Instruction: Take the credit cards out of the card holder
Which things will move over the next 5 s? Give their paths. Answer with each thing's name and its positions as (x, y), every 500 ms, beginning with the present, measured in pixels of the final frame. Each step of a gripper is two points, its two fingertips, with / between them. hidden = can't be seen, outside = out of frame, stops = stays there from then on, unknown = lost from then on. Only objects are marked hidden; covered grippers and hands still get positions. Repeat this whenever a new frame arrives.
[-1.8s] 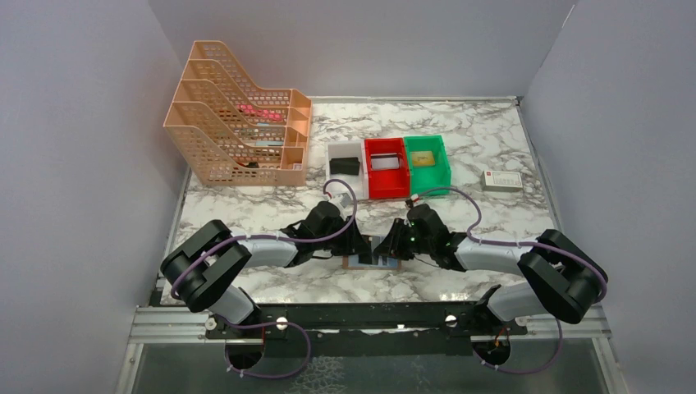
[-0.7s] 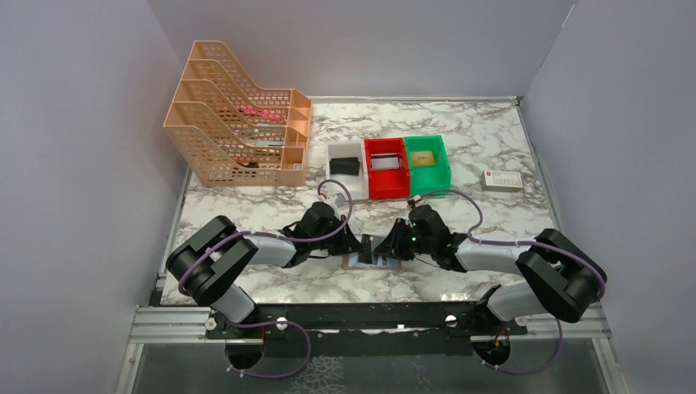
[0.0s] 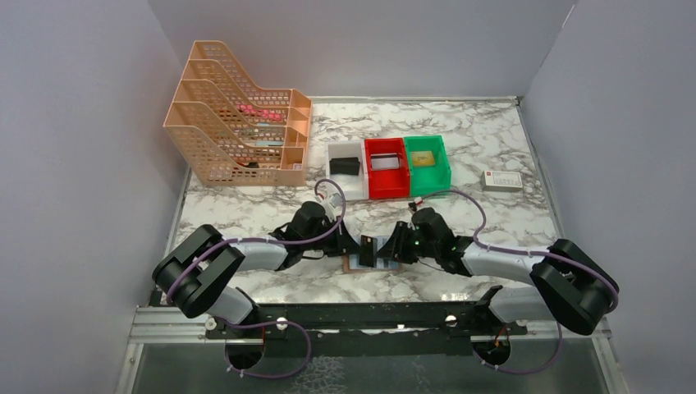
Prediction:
black credit card: (368, 251) (367, 251) (357, 235) (349, 220) (357, 222) (364, 223) (372, 225) (372, 204) (371, 184) (363, 169) (347, 166)
robot's left gripper: (362, 249)/(362, 249) (364, 252)/(365, 252) (359, 251)/(359, 251) (349, 224)/(349, 224) (362, 226)/(362, 226) (369, 229)/(369, 229) (369, 230)/(369, 230) (366, 230)/(373, 233) (322, 213)/(348, 213) (278, 203)/(312, 203) (263, 206)/(298, 205)
robot's right gripper: (377, 254)/(383, 256) (370, 253)/(375, 254) (373, 253)/(378, 255) (376, 236)/(391, 238) (373, 234)/(384, 232) (373, 229)/(375, 228) (377, 229)/(378, 228) (379, 231)/(379, 231) (381, 208)/(381, 208) (357, 170)/(357, 170) (352, 157)/(352, 157)

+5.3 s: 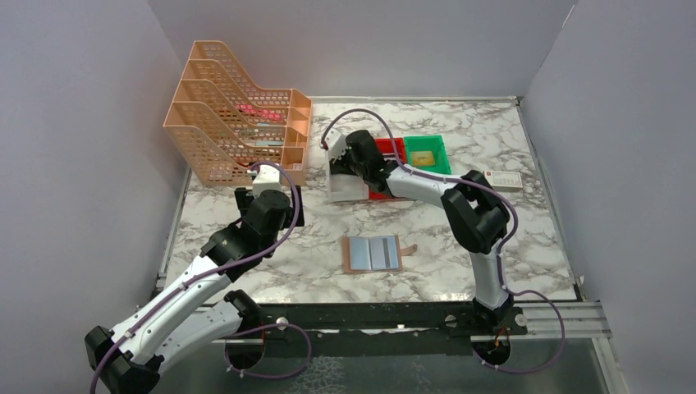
robot's left gripper: (260, 204)/(295, 203) (260, 204)/(295, 203) (260, 204)/(295, 204) (260, 204)/(295, 204) (262, 205)/(297, 206) (317, 214)/(343, 220) (361, 247)/(376, 253) (355, 253)/(369, 257) (357, 258)/(363, 260) stops
robot's right gripper: (351, 156)/(351, 156) (352, 164)/(353, 162) (353, 168)/(354, 165) (351, 170)/(354, 164) (360, 172)/(367, 169) (381, 239)/(387, 238) (385, 253)/(390, 254) stops

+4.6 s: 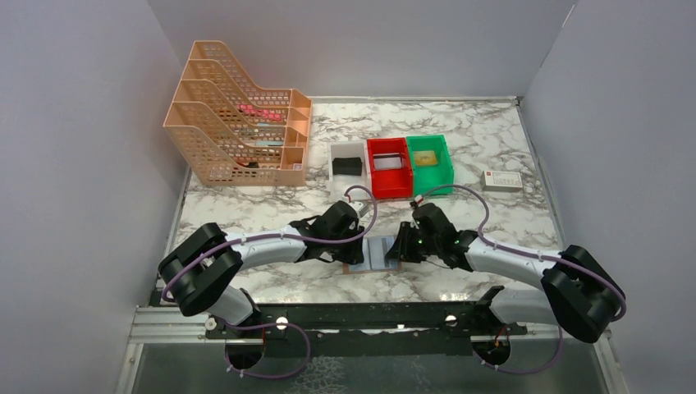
silver credit card: (382, 254) (382, 254) (376, 251) (369, 249) (361, 246) (347, 247) (346, 248) (351, 246) stops
robot's left gripper: (357, 258)/(363, 259) (357, 258)/(362, 259) (357, 257)/(362, 259) (351, 253)/(356, 255) (345, 251)/(350, 252) (327, 244)/(333, 244) (320, 239)/(330, 240) (335, 249)/(347, 252) (338, 252)/(346, 254) (335, 254)/(347, 257) (341, 240)/(351, 243)
robot's right gripper: (386, 257)/(391, 258) (383, 257)/(387, 258) (378, 254)/(382, 254) (369, 255)/(373, 256) (362, 249)/(365, 250) (350, 241)/(353, 242) (347, 241)/(351, 242) (356, 256)/(360, 257) (353, 252)/(357, 253) (353, 248)/(357, 249) (358, 246)/(363, 247)

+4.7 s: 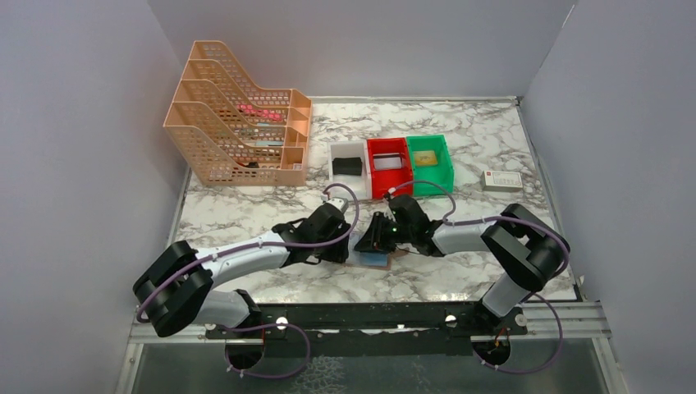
silver credit card: (353, 246) (354, 246) (355, 246) (355, 246) (355, 246) (358, 245) (361, 245) (368, 244) stops
robot's left gripper: (332, 250)/(347, 254) (343, 242)/(351, 244) (344, 250)/(347, 251) (345, 251)/(347, 251) (345, 250)/(347, 251) (346, 250)/(347, 250) (346, 249)/(347, 250) (346, 249)/(347, 249) (339, 247)/(349, 249) (355, 247)/(365, 249) (356, 253)/(359, 253)
robot's right gripper: (356, 247)/(360, 248) (359, 244)/(363, 245) (361, 246)/(365, 247) (358, 246)/(360, 247) (357, 248)/(361, 249) (361, 251)/(362, 251) (365, 249)/(365, 249) (370, 251)/(370, 251) stops

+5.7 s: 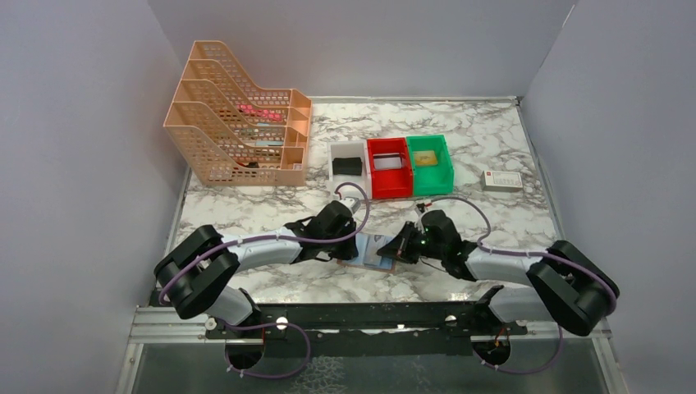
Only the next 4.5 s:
silver credit card: (377, 249) (398, 226) (400, 215) (402, 204) (403, 195) hidden hidden hidden hidden hidden
robot's left gripper: (354, 253)/(357, 253) (340, 244)/(355, 247) (302, 212)/(328, 214) (279, 207)/(312, 210) stops
robot's right gripper: (379, 252)/(379, 252) (402, 232)/(402, 232) (405, 233)/(405, 233) (408, 217)/(408, 217) (400, 197)/(400, 197) (392, 168)/(392, 168) (392, 154)/(392, 154) (389, 159)/(389, 159) (389, 163)/(389, 162) (388, 166)/(391, 159)

